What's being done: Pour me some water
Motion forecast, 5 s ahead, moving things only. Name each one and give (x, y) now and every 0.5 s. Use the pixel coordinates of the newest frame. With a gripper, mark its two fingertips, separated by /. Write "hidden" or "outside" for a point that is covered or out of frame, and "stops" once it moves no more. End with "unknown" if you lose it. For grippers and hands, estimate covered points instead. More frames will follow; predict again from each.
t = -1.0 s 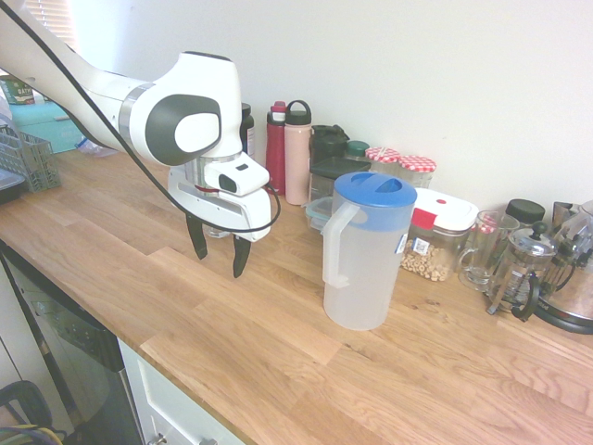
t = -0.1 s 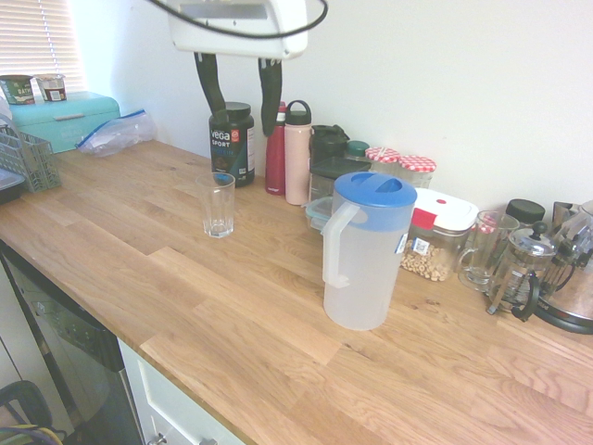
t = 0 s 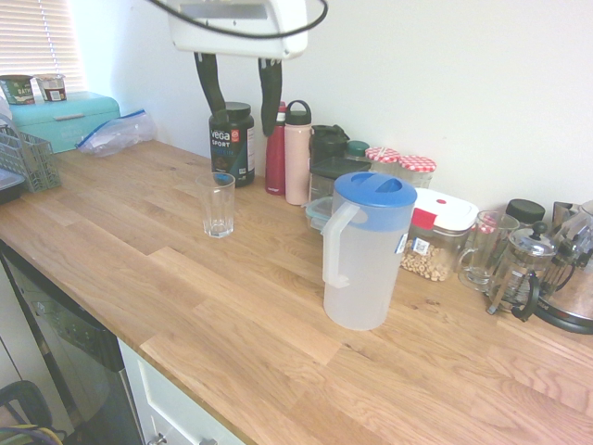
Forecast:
translucent pitcher with blue lid: (365, 249) (365, 249) (365, 249) (365, 249) (365, 249) (359, 250) (356, 245) (342, 202) (279, 165) (246, 161) (245, 172)
gripper: (267, 126)/(224, 116) (335, 149)/(280, 135) (347, 211)/(294, 195) (351, 227)/(305, 206) (347, 230)/(314, 214) (335, 228)/(320, 221) (331, 225)/(324, 222) (332, 176)/(325, 173) (265, 121)/(257, 120) (242, 118)/(234, 118) (251, 125)/(244, 126)

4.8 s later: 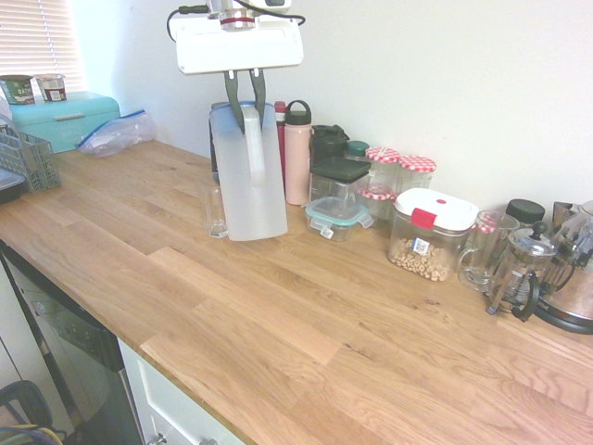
translucent pitcher with blue lid: (248, 171) (241, 174) (234, 177) (234, 187) (237, 198) (237, 200) (246, 184) (280, 170) (325, 191) (352, 216) (356, 243)
gripper: (250, 122)/(243, 123) (248, 121)/(241, 122) (235, 117)/(229, 119) (234, 124)/(227, 126) (238, 141)/(232, 143) (240, 144)/(234, 146) (244, 124)/(238, 126) (296, 121)/(289, 123) (331, 168)/(323, 168) (338, 196)/(330, 194) (342, 222)/(335, 220)

